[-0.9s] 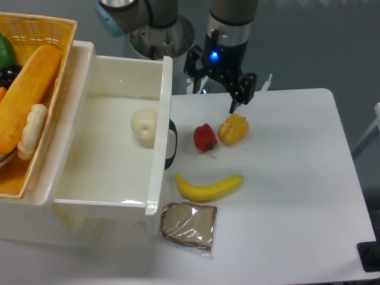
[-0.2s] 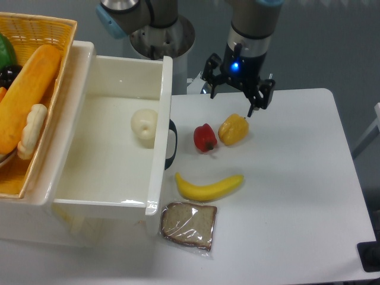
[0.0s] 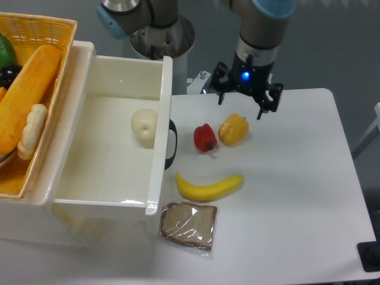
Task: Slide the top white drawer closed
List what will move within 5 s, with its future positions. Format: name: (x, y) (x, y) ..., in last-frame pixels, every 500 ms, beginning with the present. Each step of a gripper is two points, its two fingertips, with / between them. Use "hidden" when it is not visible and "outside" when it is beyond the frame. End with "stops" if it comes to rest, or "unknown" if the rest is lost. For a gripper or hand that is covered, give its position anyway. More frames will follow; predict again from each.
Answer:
white drawer with black handle: (113, 137) (113, 137) (113, 137) (113, 137) (113, 137) (113, 137) (112, 136) (110, 136) (106, 136) (98, 136) (84, 136)
pale white pear: (145, 124) (145, 124) (145, 124) (145, 124) (145, 124) (145, 124) (144, 124) (142, 124) (134, 123) (121, 122) (112, 123)
gripper: (256, 116)/(221, 101) (270, 116)/(234, 108) (255, 121)/(221, 118) (242, 135)/(210, 130) (230, 146)/(199, 141) (221, 154)/(190, 149) (214, 158)/(184, 151) (208, 160)/(178, 153) (206, 160)/(175, 153) (197, 162)/(166, 153) (185, 163)/(155, 153)

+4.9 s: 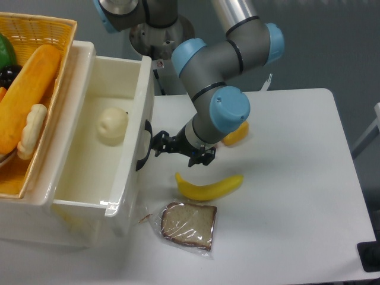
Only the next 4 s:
white drawer with black handle: (87, 136) (75, 135) (64, 134) (54, 134) (51, 133) (48, 133) (45, 132) stops
gripper: (188, 163)/(157, 153) (177, 163)/(146, 153) (166, 163)/(134, 151) (158, 163)/(127, 150) (156, 163)/(124, 150) (152, 161)/(120, 147) (149, 161)/(118, 147) (149, 161)/(118, 147) (158, 163)/(126, 150)

